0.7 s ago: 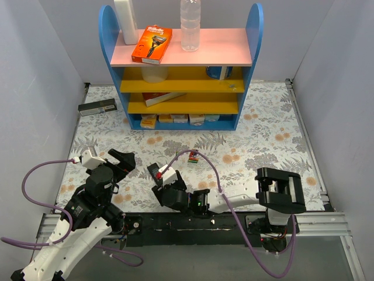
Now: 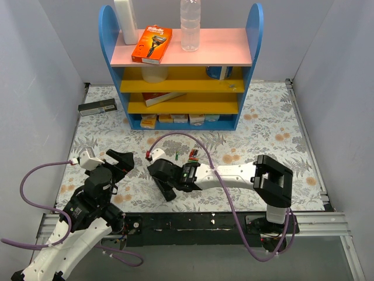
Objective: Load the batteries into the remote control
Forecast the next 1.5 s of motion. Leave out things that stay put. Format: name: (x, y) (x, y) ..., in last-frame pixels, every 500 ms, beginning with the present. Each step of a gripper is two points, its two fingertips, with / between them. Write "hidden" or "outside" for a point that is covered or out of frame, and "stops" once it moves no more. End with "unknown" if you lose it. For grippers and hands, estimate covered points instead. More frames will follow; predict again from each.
robot's left gripper: (115, 164)/(131, 152) (115, 164)/(130, 152) (115, 164)/(131, 152) (103, 155)/(119, 142)
robot's right gripper: (162, 182)/(163, 181) (161, 189)/(161, 189) (160, 182)/(168, 176) (232, 141)/(250, 143)

